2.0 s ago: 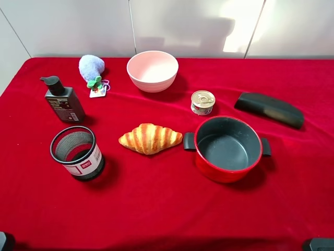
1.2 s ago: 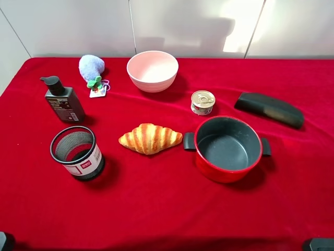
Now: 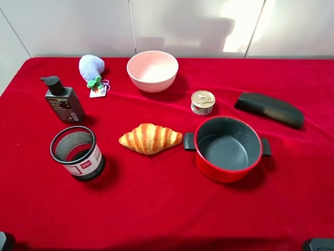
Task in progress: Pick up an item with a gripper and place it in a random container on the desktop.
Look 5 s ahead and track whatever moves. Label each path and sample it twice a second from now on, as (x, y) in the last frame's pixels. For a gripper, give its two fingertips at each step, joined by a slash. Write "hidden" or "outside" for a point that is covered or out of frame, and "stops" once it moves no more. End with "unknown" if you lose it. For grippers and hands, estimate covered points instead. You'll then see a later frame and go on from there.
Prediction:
black robot gripper: outside outside outside outside outside (242, 95)/(240, 87) (211, 109)/(221, 92) (171, 110)/(187, 90) (147, 115)/(162, 92) (142, 132)/(154, 105) (136, 149)/(146, 118)

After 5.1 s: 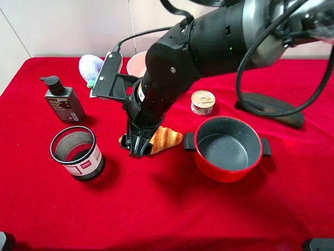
golden croissant: (150, 139) (150, 139) (150, 139) (150, 138) (151, 137) (151, 137) (151, 138) (150, 138) (148, 134) (145, 123) (148, 112)
black robot gripper: (135, 152)/(145, 120) (140, 157)/(148, 124) (146, 158)/(152, 125) (151, 155)/(156, 124) (152, 156)/(156, 125) (152, 156)/(156, 127) (152, 152)/(155, 130) (153, 148)/(154, 133) (151, 144)/(153, 130) (148, 133)/(150, 119) (151, 123)/(154, 108)

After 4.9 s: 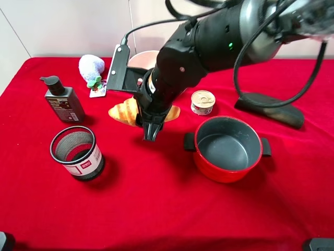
golden croissant: (144, 112) (161, 110) (188, 117) (203, 108) (224, 114) (234, 124) (239, 133) (237, 134) (236, 137) (235, 142) (234, 146)
black robot gripper: (147, 123)/(150, 109) (164, 122)/(166, 107) (188, 128)/(190, 112) (201, 120)/(205, 104) (221, 125)/(226, 109) (230, 135)/(236, 119) (235, 144)/(240, 128) (233, 144)/(238, 129) (231, 149)/(239, 128) (230, 152)/(240, 128) (229, 156)/(240, 128)

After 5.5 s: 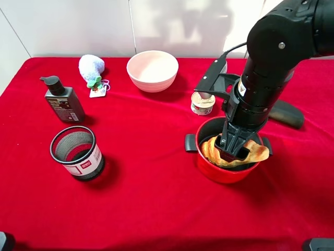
black robot gripper: (228, 159)/(241, 128) (243, 156)/(255, 125) (267, 160)/(274, 132) (306, 188)/(294, 177) (330, 201)/(321, 189) outside outside outside outside outside outside

